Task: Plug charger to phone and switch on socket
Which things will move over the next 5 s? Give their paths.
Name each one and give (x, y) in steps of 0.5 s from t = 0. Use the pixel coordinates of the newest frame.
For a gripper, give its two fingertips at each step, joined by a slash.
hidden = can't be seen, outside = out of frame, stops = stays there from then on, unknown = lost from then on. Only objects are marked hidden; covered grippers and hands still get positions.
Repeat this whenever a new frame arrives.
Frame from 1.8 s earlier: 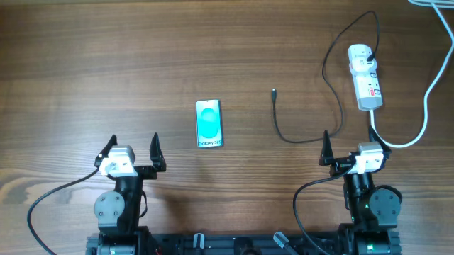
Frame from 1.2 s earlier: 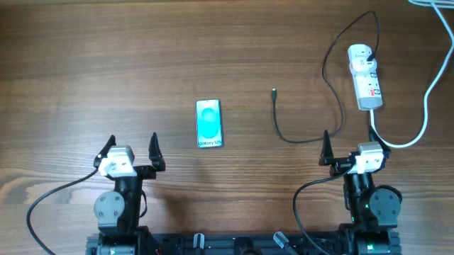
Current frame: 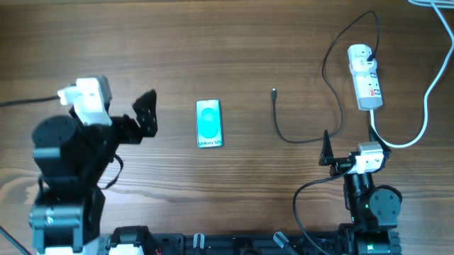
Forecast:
phone with turquoise screen: (209, 124) (209, 124) (209, 124) (209, 124) (209, 124) (205, 124) (204, 125) (206, 120) (221, 119) (221, 117) (217, 115)
robot's left gripper: (111, 95)/(153, 94) (176, 98)/(214, 101) (190, 121)/(223, 119) (190, 130)/(222, 126) (190, 126)/(222, 124) (191, 125)/(219, 124) (194, 125)/(213, 124) (196, 121)/(217, 120) (213, 118)/(234, 115) (216, 123)/(235, 113) (208, 119)/(224, 104)
robot's right gripper: (326, 131)/(367, 127) (326, 131)/(367, 127) (326, 131)/(367, 127) (326, 131)/(367, 127) (326, 131)/(367, 127) (326, 131)/(367, 127) (326, 131)/(367, 127) (326, 131)/(367, 127) (326, 131)/(367, 127) (326, 131)/(367, 127) (326, 128)/(342, 134)

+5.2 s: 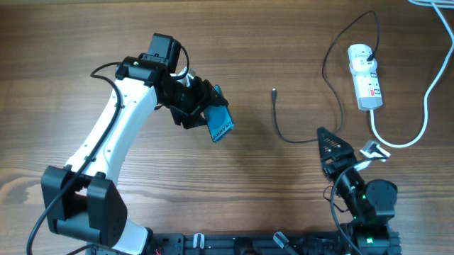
phone with turquoise screen: (216, 115) (216, 114) (214, 113) (212, 111) (213, 110) (220, 110) (222, 109) (225, 111) (226, 112) stops
robot's left gripper: (209, 120)/(225, 106) (210, 120)/(225, 106) (208, 118)/(224, 104) (206, 116)/(222, 102) (204, 115)/(220, 101) (213, 116)/(230, 103) (216, 116)/(232, 102) (220, 116)/(237, 104) (220, 116)/(237, 103) (218, 119)/(237, 104) (215, 122)/(240, 103)
robot's right gripper: (320, 129)/(322, 140) (291, 136)/(303, 142) (242, 139)/(260, 133) (215, 124)/(233, 119) (217, 115)/(231, 115) (219, 112)/(229, 114) (225, 112)/(231, 114) (227, 113)/(230, 115) (229, 115)/(231, 115) stops

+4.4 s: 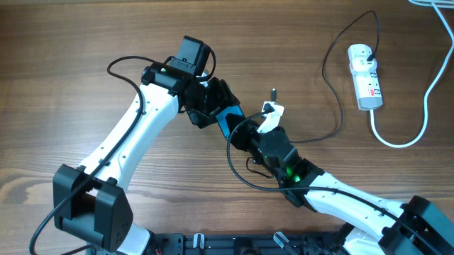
phone with turquoise screen: (226, 114) (226, 115) (226, 123) (221, 120) (223, 123) (211, 122) (205, 123) (205, 125) (205, 125) (206, 121) (205, 118)
robot's left gripper: (219, 118)/(237, 104) (216, 121)/(240, 103) (195, 131)/(219, 104) (202, 134)/(224, 107) (197, 122)/(214, 97) (118, 173)/(145, 156) (142, 167)/(151, 141) (163, 141)/(165, 123) (197, 123)/(200, 110) (198, 114)/(198, 113) (198, 111)/(198, 110)
robot's right gripper: (229, 116)/(230, 116) (229, 116)/(229, 117) (228, 125)/(229, 126) (224, 121)/(223, 123) (229, 124)/(229, 125) (219, 128)/(219, 129) (213, 126)/(213, 127) (213, 127)/(213, 128) (213, 127)/(213, 128) (215, 123)/(215, 124) (216, 120)/(215, 124)

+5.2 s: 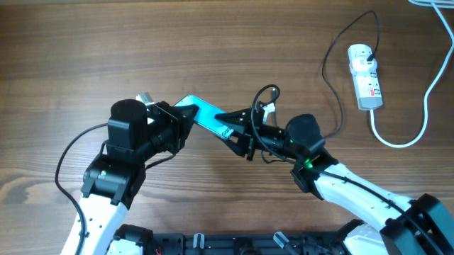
phone with turquoise screen: (205, 117) (204, 128) (214, 132) (216, 132) (216, 130) (212, 126) (199, 114) (186, 103) (186, 105) (189, 96) (189, 96)
black charger cable: (328, 82) (328, 82) (328, 82) (328, 83) (328, 83) (327, 84) (323, 85) (319, 86) (317, 91) (304, 99) (294, 99)
robot's left gripper: (196, 110)/(196, 109) (189, 122)/(190, 122) (208, 123)/(209, 122) (209, 123)/(209, 123) (206, 123)/(206, 123) (213, 104)/(213, 104) (189, 92)/(190, 92) (177, 92)/(177, 92) (180, 94)/(181, 94) (183, 82)/(184, 82) (184, 82)/(184, 82)
robot's right gripper: (216, 117)/(214, 130) (225, 119)/(240, 135) (276, 85)/(299, 94) (271, 97)/(287, 99) (275, 97)/(277, 97) (275, 107)/(276, 107) (256, 112)/(269, 112) (249, 107)/(260, 105) (256, 122)/(257, 122) (237, 151)/(237, 150) (211, 144)/(211, 143)

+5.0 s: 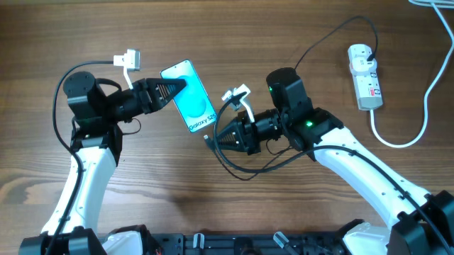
phone with turquoise screen: (189, 96) (194, 100) (205, 97) (211, 95) (211, 94) (211, 93) (211, 93) (211, 91) (211, 91) (209, 90) (203, 86)
black charger cable: (293, 98) (294, 98) (298, 98) (301, 98) (302, 96) (304, 96) (304, 96) (304, 96) (304, 96) (304, 93) (305, 84)
robot's left gripper: (184, 83)/(184, 83) (196, 87)/(196, 87) (207, 81)/(207, 81) (207, 81)/(207, 81) (206, 79)/(206, 79) (207, 79)/(207, 79) (206, 79)/(206, 79) (206, 78)/(206, 78) (206, 78)/(206, 78) (206, 77)/(206, 77) (201, 75)/(201, 75)
robot's right gripper: (211, 143)/(211, 143) (227, 156)/(227, 156) (233, 138)/(233, 138) (228, 138)/(228, 138) (233, 132)/(233, 132) (234, 134)/(234, 134) (233, 132)/(233, 132) (233, 132)/(233, 132) (233, 132)/(233, 131) (233, 130)/(233, 130) (231, 118)/(231, 118)

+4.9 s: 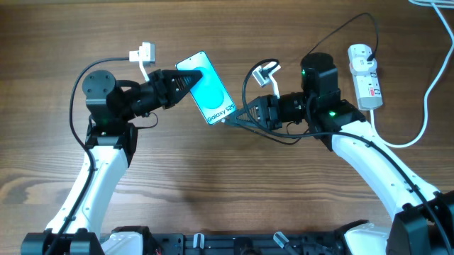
phone with turquoise screen: (206, 88) (189, 80) (189, 81) (186, 81) (188, 85) (191, 90) stops
black charger cable: (304, 84) (311, 86) (318, 90) (319, 92) (314, 95) (306, 97) (299, 95) (295, 95) (294, 94) (296, 91) (294, 90)
robot's left gripper: (201, 75)/(201, 75) (184, 68)/(184, 68) (182, 70)/(182, 69) (178, 69)/(178, 69) (179, 70)/(179, 70) (188, 79)/(188, 79) (189, 77)/(189, 77) (189, 77)/(189, 77) stops
robot's right gripper: (231, 118)/(231, 118) (245, 124)/(245, 124) (265, 127)/(265, 127) (262, 130)/(264, 130) (258, 136)/(259, 136) (231, 134)/(231, 134) (221, 133)/(221, 133) (211, 132)/(211, 132) (213, 128)/(213, 128) (214, 126)/(214, 126) (212, 124)/(212, 124)

